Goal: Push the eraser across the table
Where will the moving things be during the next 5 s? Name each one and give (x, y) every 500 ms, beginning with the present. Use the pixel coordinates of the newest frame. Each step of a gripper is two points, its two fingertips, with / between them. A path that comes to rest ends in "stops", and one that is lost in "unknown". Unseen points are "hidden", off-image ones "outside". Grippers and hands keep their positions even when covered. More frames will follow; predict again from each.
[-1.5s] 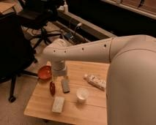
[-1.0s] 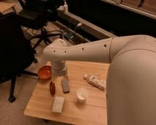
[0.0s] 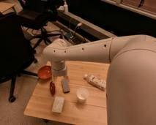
grey eraser: (66, 86) (66, 86) (66, 86) (66, 86) (66, 86) (66, 86) (66, 86) (66, 86) (65, 84) (65, 80) (64, 77)
robot's right gripper: (55, 82)/(70, 80) (55, 82)/(70, 80) (54, 90)/(69, 88) (60, 95)/(65, 95) (62, 96)/(63, 96) (63, 97)/(64, 97) (65, 96)/(66, 96) (67, 94)/(68, 94) (65, 91)/(66, 91) (65, 88)/(66, 88) (65, 85)/(66, 85)

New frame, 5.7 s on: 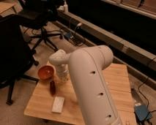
robot's right gripper: (65, 82)/(66, 82) (65, 79)/(66, 79) (62, 75)/(63, 75) (61, 73)/(62, 73) (59, 73)/(60, 73) (60, 73)/(61, 73) (64, 72)/(65, 72) (68, 73)/(69, 72) (74, 72)/(74, 72) (78, 71)/(79, 71) (83, 69)/(84, 69)

